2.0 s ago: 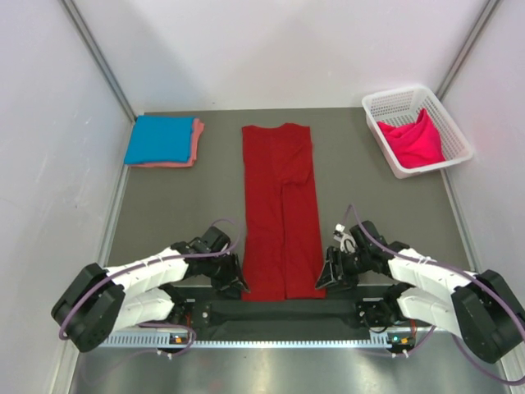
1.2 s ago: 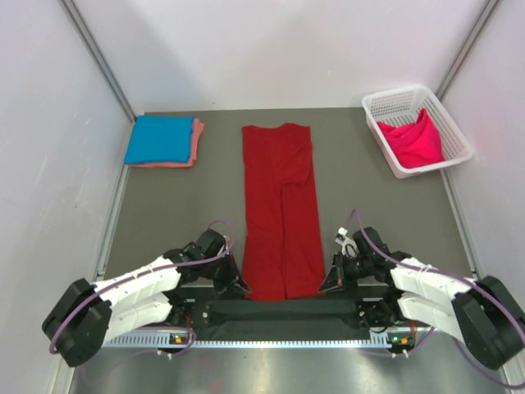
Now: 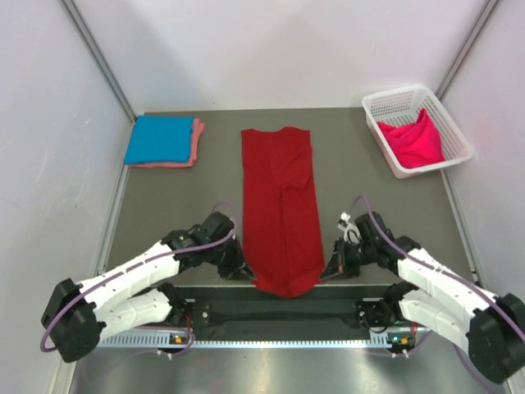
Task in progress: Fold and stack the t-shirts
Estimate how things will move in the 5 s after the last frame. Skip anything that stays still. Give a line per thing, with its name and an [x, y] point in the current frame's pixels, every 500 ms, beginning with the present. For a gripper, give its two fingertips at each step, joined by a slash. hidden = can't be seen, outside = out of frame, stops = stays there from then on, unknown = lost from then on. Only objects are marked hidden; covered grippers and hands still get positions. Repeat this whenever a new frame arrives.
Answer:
dark red t-shirt: [281, 212] [281, 194] [280, 189] [280, 184] stops
robot's left gripper: [254, 278]/[254, 278] [254, 230]/[254, 230] [252, 203]/[252, 203] [251, 189]/[251, 189] [251, 188]/[251, 188] [248, 186]/[250, 184] [240, 167]/[247, 163] [243, 172]/[252, 168] [235, 176]/[245, 175] [238, 178]/[248, 178] [243, 179]/[252, 178]
robot's right gripper: [321, 276]/[321, 276] [318, 226]/[318, 226] [310, 199]/[311, 199] [310, 187]/[310, 187] [310, 188]/[310, 188] [307, 183]/[309, 184] [305, 162]/[313, 167] [299, 180]/[308, 185] [306, 169]/[317, 170] [308, 174]/[315, 175] [306, 172]/[312, 173]

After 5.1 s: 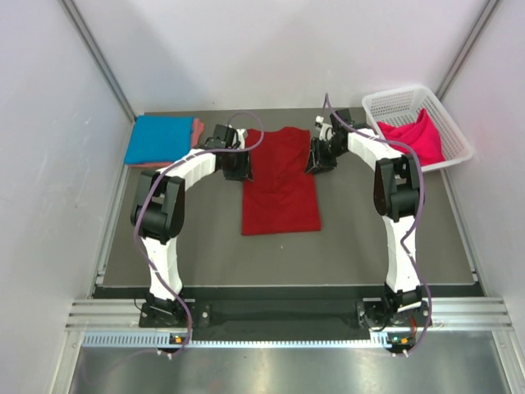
robot's left gripper: [244, 179]/[252, 179] [247, 176]/[247, 176] [242, 176]/[242, 176] [240, 173]/[243, 172] [231, 175]/[240, 174] [262, 211]/[264, 210] [252, 224]/[253, 223] [254, 218]/[256, 217] [260, 228]/[262, 227] [248, 226]/[250, 225] [237, 236]/[240, 236]
robot's right gripper: [306, 173]/[311, 174] [309, 173]/[310, 173] [313, 171]/[313, 171] [312, 166]/[314, 166] [319, 174]/[328, 176] [302, 213]/[303, 214] [310, 225]/[311, 226] [301, 224]/[302, 224] [279, 228]/[280, 228] [297, 228]/[298, 228] [311, 235]/[312, 235]

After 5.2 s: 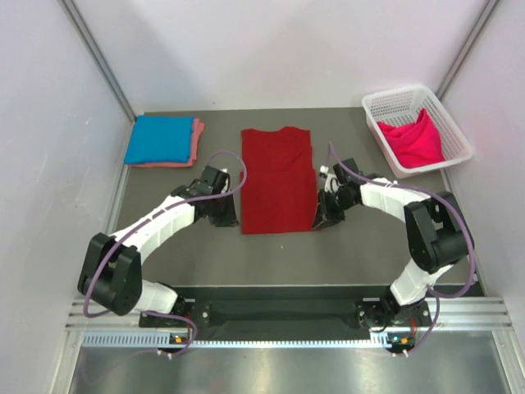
robot's left gripper: [234, 225]/[237, 224] [243, 195]/[245, 194] [249, 182]/[252, 181] [247, 176]/[254, 173] [240, 206]/[250, 203] [235, 225]/[245, 225] [239, 232]/[249, 230] [242, 231]/[251, 224] [242, 237]/[251, 228] [243, 233]/[248, 228] [245, 231]/[245, 231]
robot's right gripper: [313, 227]/[314, 227] [308, 185]/[309, 185] [307, 177]/[309, 177] [309, 170]/[316, 173] [321, 208]/[334, 212] [323, 224]/[336, 226] [317, 224]/[330, 226] [313, 225]/[322, 230] [319, 225]/[328, 230] [319, 225]/[328, 230] [315, 226]/[324, 233]

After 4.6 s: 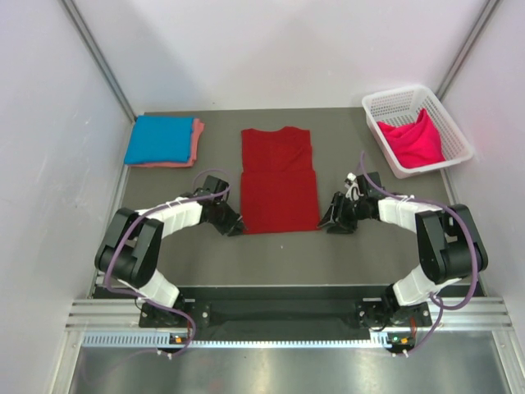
dark red t-shirt: [279, 181] [278, 183] [276, 184] [276, 185] [276, 185] [278, 191] [276, 219] [275, 226] [274, 213] [274, 206] [273, 202]
robot's left gripper: [243, 232]/[245, 229] [245, 231]/[245, 231] [244, 232]/[244, 232] [244, 234]/[244, 234] [244, 235]/[244, 235] [245, 240]/[245, 240] [244, 271]/[244, 271] [235, 284]/[235, 284] [239, 238]/[239, 238] [233, 197]/[233, 197] [234, 182]/[234, 182]
robot's right gripper: [319, 225]/[328, 230] [315, 226]/[323, 233] [313, 227]/[320, 235] [313, 225]/[319, 233] [315, 226]/[318, 229] [322, 232]/[322, 232] [323, 259]/[323, 259] [327, 276]/[327, 276] [320, 225]/[320, 225] [311, 191]/[312, 191] [308, 176]/[309, 176]

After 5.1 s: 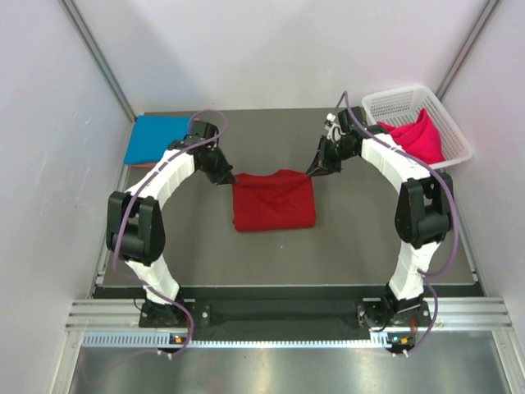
robot's left gripper: [236, 181]/[236, 181] [235, 177]/[235, 177] [237, 174]/[237, 174] [235, 172]/[236, 172] [230, 155]/[234, 151] [260, 170]/[260, 170] [244, 161]/[244, 161] [249, 162]/[249, 162] [253, 206]/[253, 206] [260, 201]/[260, 201] [251, 221]/[251, 221]
robot's right gripper: [308, 175]/[308, 175] [304, 172]/[304, 172] [301, 165]/[301, 165] [300, 163]/[303, 164] [303, 143]/[312, 148] [274, 167]/[275, 167] [286, 165]/[286, 165] [296, 153]/[298, 154] [282, 213]/[282, 213] [280, 204]/[280, 204] [280, 222]/[280, 222]

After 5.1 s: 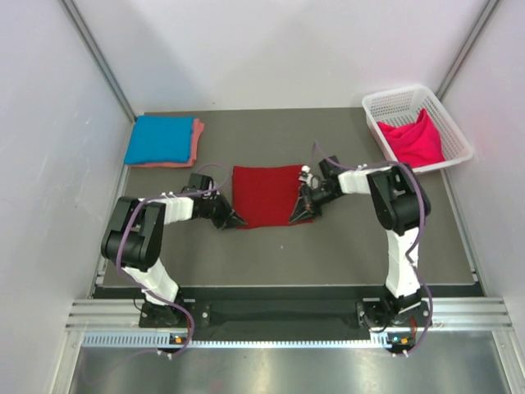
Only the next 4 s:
dark red t-shirt: [272, 196] [272, 196] [272, 196] [272, 196] [272, 196] [272, 196] [272, 196] [273, 196] [259, 185]
robot's left gripper: [245, 223]/[245, 223] [243, 207]/[243, 207] [239, 210]/[239, 210] [241, 185]/[241, 185] [231, 185]/[235, 181] [219, 178]/[233, 170] [232, 183]/[241, 178] [243, 183]/[243, 183] [237, 175]/[237, 175]
robot's right gripper: [290, 222]/[290, 222] [297, 212]/[297, 212] [308, 218]/[309, 218] [286, 186]/[286, 187] [304, 193]/[305, 193] [314, 190]/[315, 191] [316, 200]/[316, 200] [315, 200]/[316, 200] [317, 206]/[317, 206]

